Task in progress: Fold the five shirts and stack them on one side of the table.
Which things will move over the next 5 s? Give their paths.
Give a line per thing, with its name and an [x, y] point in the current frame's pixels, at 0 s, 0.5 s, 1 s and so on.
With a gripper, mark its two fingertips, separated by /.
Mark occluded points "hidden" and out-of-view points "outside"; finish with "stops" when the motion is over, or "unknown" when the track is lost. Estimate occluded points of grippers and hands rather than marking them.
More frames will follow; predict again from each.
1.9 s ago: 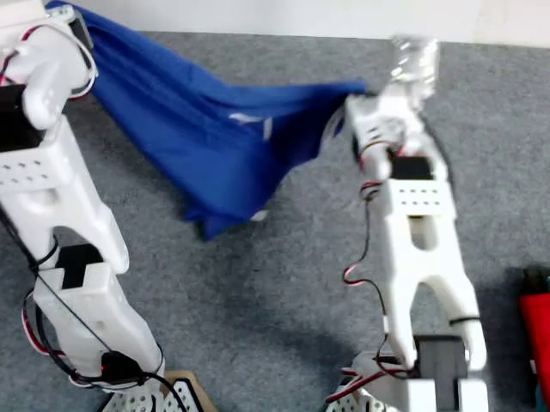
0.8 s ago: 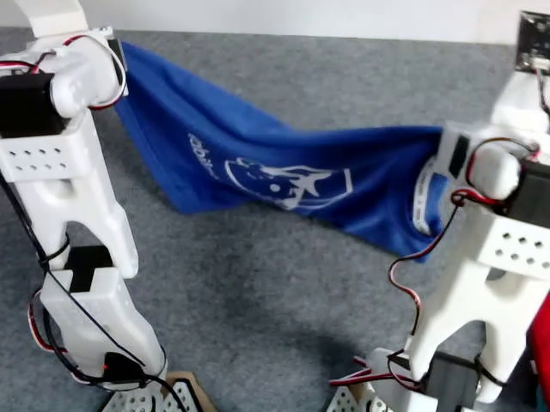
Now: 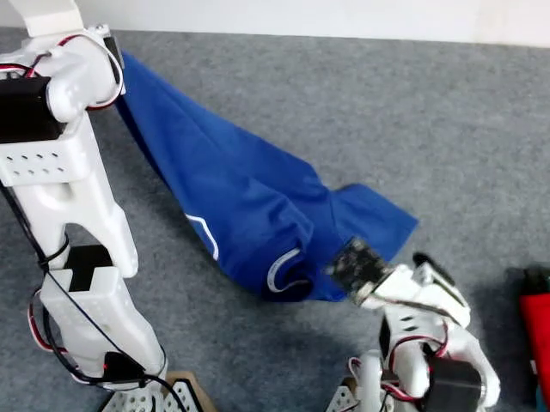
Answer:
blue T-shirt: [251, 196] [251, 197] [251, 197] [251, 197] [250, 197] [272, 150] [290, 112] [284, 124] [284, 176] stops
left gripper: [104, 57]/[113, 55] [107, 61]/[116, 60] [109, 64]/[118, 63] [109, 64]/[118, 63] [111, 67]/[119, 65] [116, 66]/[125, 64] [127, 49]/[136, 47] [126, 49]/[135, 47] [113, 105]/[121, 103] stops
right gripper: [370, 283]/[418, 256] [322, 250]/[365, 230] [286, 228]/[324, 214] [278, 222]/[302, 213] [285, 211]/[295, 208] [345, 155]/[354, 154] [384, 118]/[393, 119] [361, 165]/[370, 165] [331, 204]/[357, 203] [311, 223]/[342, 214] [311, 229]/[345, 220]

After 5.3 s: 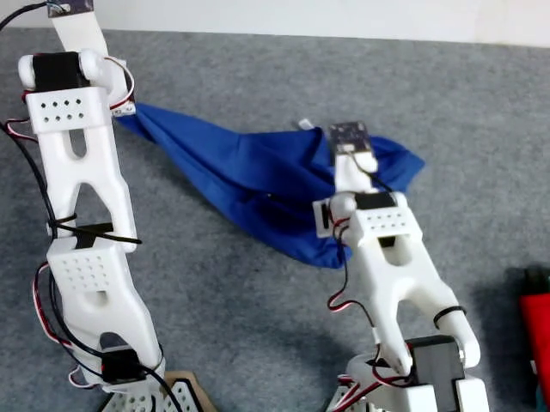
blue T-shirt: [284, 176] [284, 176] [284, 176] [284, 176] [284, 176] [284, 176] [273, 161] [236, 137] [223, 187] [254, 272] [243, 242]
left gripper: [111, 109]/[119, 107] [111, 109]/[119, 107] [111, 109]/[119, 107] [111, 109]/[119, 107] [111, 109]/[119, 107] [112, 109]/[121, 107] [103, 86]/[111, 84] [53, 41]/[58, 38] [0, 26]/[0, 22] outside outside
right gripper: [329, 221]/[363, 218] [327, 224]/[359, 221] [326, 221]/[355, 218] [326, 218]/[352, 215] [326, 215]/[348, 213] [331, 211]/[345, 210] [351, 181]/[360, 180] [394, 136]/[406, 134] [454, 167]/[474, 161] [515, 192]/[538, 185] [480, 111]/[498, 108]

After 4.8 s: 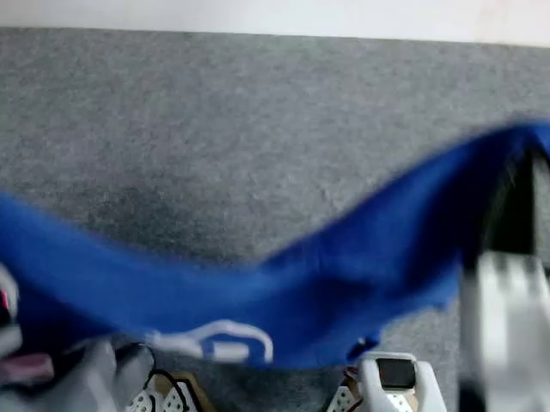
blue T-shirt: [262, 279] [215, 186] [188, 138] [194, 165] [192, 182] [191, 191] [191, 196] stops
left gripper: outside outside [34, 32]/[42, 28] [64, 95]/[72, 91] [32, 129]/[40, 125] [24, 163]/[31, 159] [32, 186]/[39, 182] [35, 192]/[41, 188] [31, 190]/[38, 186] [31, 192]/[38, 188] [17, 194]/[32, 185]
right gripper: [526, 148]/[547, 144] [412, 56]/[426, 54] [333, 17]/[343, 15] [320, 76]/[329, 74] [306, 121]/[315, 119] [302, 158]/[310, 155] [292, 216]/[301, 212] [281, 265]/[289, 259] [275, 279]/[282, 273] [272, 283]/[280, 276] [268, 284]/[282, 273]

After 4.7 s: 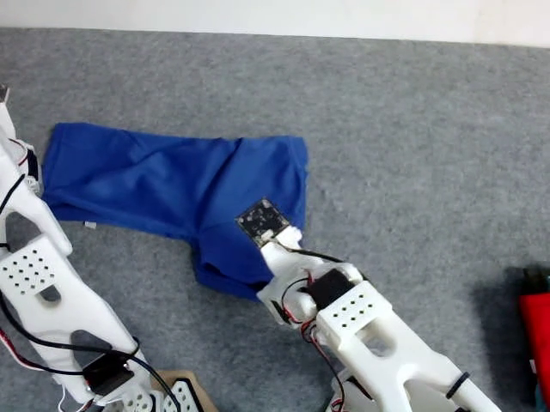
left gripper: [32, 193]/[39, 189] [7, 195]/[28, 183] [11, 187]/[38, 172] [23, 193]/[44, 182] [36, 204]/[48, 197] [35, 206]/[53, 196] [46, 188]/[67, 179] [56, 170]/[81, 161] [64, 165]/[84, 158] [66, 166]/[79, 162] [45, 172]/[66, 163]
right gripper: [272, 283]/[280, 276] [266, 285]/[283, 271] [267, 264]/[296, 243] [271, 270]/[300, 249] [275, 285]/[302, 265] [283, 262]/[311, 245] [273, 227]/[301, 211] [262, 191]/[292, 177] [280, 170]/[304, 161] [301, 174]/[316, 168] [276, 226]/[306, 204]

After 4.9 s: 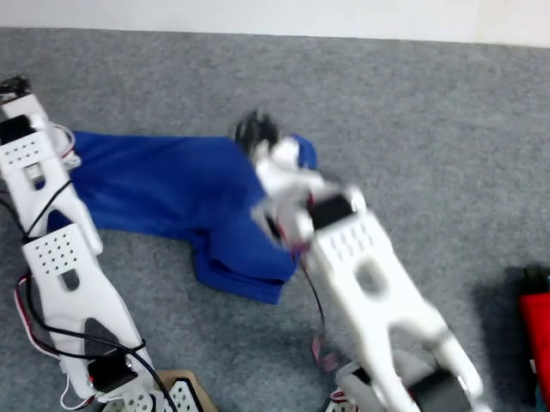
left gripper: [50, 172]/[70, 163] [27, 175]/[49, 165] [14, 178]/[36, 166] [14, 179]/[36, 167] [14, 180]/[36, 168] [14, 180]/[36, 168] [15, 181]/[37, 169] [15, 181]/[37, 169] [15, 181]/[37, 169] [17, 182]/[39, 170] [20, 182]/[43, 170]
right gripper: [277, 216]/[308, 197] [271, 262]/[299, 231] [269, 288]/[294, 253] [273, 282]/[293, 256] [272, 284]/[293, 251] [270, 292]/[291, 253] [270, 296]/[290, 256] [273, 297]/[292, 263] [274, 294]/[287, 274] [274, 274]/[289, 253] [273, 256]/[293, 225]

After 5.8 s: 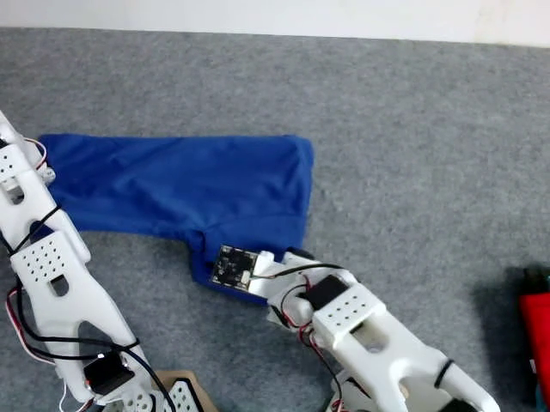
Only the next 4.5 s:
blue T-shirt: [183, 199] [183, 199] [178, 192] [171, 184] [169, 179] [168, 179] [168, 179] [168, 179] [166, 178] [163, 178]
left gripper: [26, 185]/[48, 173] [26, 185]/[48, 173] [26, 185]/[48, 173] [26, 185]/[48, 173] [26, 185]/[48, 173] [22, 184]/[45, 172] [17, 199]/[39, 185] [21, 219]/[39, 204] [31, 221]/[42, 212] [27, 215]/[35, 209]
right gripper: [270, 292]/[290, 251] [273, 280]/[279, 270] [268, 243]/[274, 235] [262, 178]/[268, 170] [268, 156]/[276, 149] [281, 168]/[299, 147] [290, 195]/[316, 164] [293, 218]/[322, 182] [291, 222]/[319, 186] [289, 227]/[316, 191]

